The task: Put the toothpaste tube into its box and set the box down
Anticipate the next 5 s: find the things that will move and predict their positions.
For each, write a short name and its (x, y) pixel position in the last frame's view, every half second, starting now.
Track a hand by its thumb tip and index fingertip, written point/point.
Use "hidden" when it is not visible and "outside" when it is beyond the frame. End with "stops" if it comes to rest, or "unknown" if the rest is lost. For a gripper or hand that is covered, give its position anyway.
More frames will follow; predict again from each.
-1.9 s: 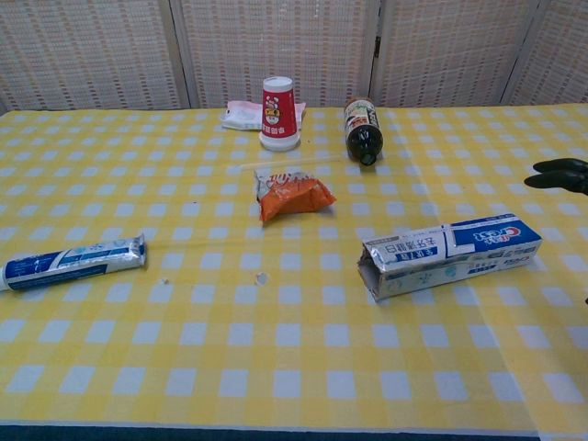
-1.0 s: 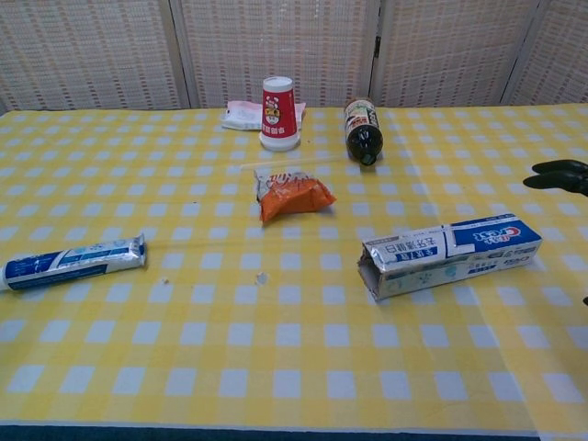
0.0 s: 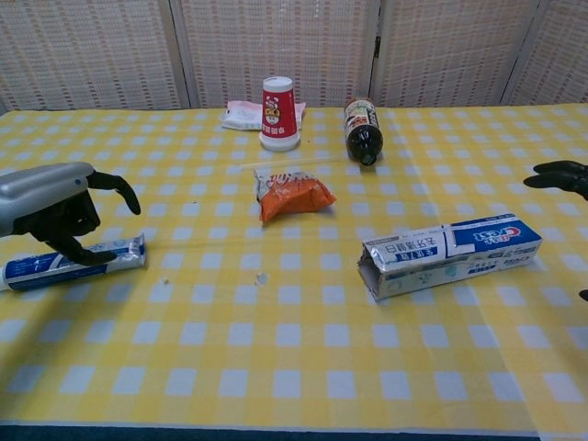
blue and silver toothpaste tube: (72, 264) (72, 264) (72, 264) (71, 263) (72, 260) (113, 216) (64, 172) (73, 172) (70, 165) (60, 118) (64, 52)
Crest toothpaste box: (448, 255) (448, 255) (448, 255) (448, 255) (448, 255) (448, 255) (448, 255) (448, 255) (459, 258) (429, 220) (366, 181)
left robot hand: (117, 255)/(138, 213) (126, 266)/(146, 227) (116, 271)/(136, 233) (114, 269)/(123, 240) (117, 259)/(123, 228) (103, 196)/(94, 140) (62, 147)/(42, 85) (61, 149)/(40, 84) (53, 141)/(30, 75) (28, 66)/(3, 6) outside
right robot hand: (579, 294)/(524, 182) (582, 291)/(528, 181) (581, 292)/(526, 182) (581, 294)/(525, 183) (563, 297)/(505, 193) (508, 277)/(447, 189) (475, 275)/(425, 216) (458, 276)/(425, 230) (452, 272)/(433, 229) (426, 237)/(417, 185) (370, 202)/(370, 143)

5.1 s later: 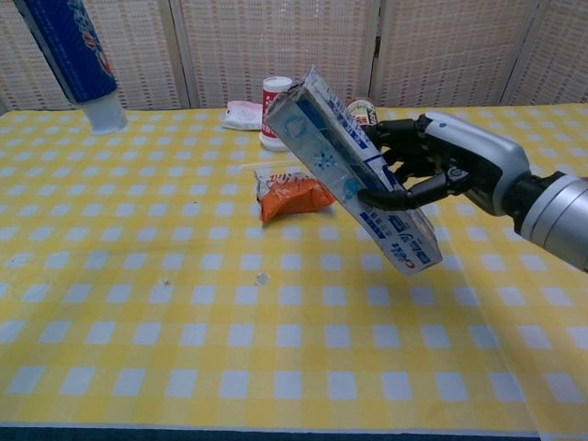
blue and silver toothpaste tube: (64, 39) (103, 20) (118, 22) (125, 13) hidden hidden hidden hidden hidden hidden hidden
Crest toothpaste box: (354, 173) (266, 198) (214, 197) (196, 160) (182, 122) (185, 126) (204, 143) (300, 178) (396, 230) (390, 269) (390, 272)
left robot hand: outside outside outside outside (49, 1)/(37, 0) (65, 6)/(48, 0) outside outside outside outside outside
right robot hand: (358, 195)/(361, 134) (273, 223)/(281, 163) (224, 223)/(236, 164) (207, 189)/(227, 130) (191, 152)/(217, 90) (196, 157)/(221, 94) (219, 175)/(236, 107) (308, 207)/(304, 141) (395, 245)/(381, 194) (398, 272)/(364, 213) (464, 276)/(416, 185)

